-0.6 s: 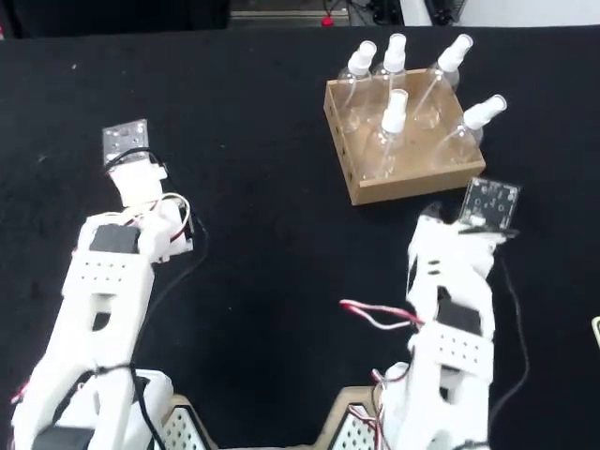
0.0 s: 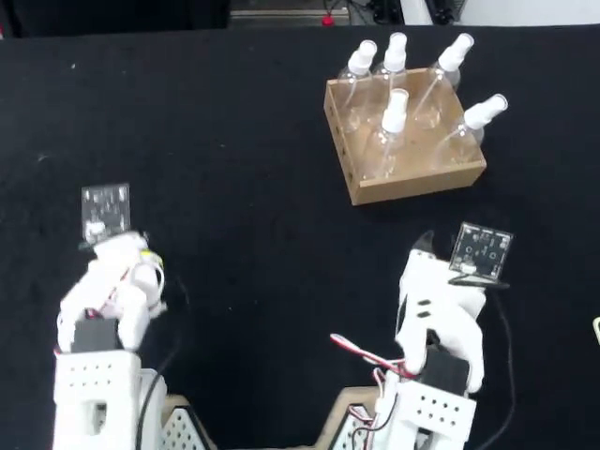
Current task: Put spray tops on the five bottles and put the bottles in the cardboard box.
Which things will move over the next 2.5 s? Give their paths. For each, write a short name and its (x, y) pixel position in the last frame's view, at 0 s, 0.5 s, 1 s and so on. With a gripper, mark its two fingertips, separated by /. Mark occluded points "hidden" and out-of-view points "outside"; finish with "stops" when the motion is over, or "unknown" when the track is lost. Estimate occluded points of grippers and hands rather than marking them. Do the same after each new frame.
left gripper: (130, 276)/(127, 276) (136, 294)/(133, 294) (141, 313)/(139, 313) stops
right gripper: (431, 232)/(446, 246) (428, 267)/(439, 275) (425, 302)/(432, 305) (416, 309)/(422, 310) (406, 308)/(411, 309) (397, 307)/(402, 307)

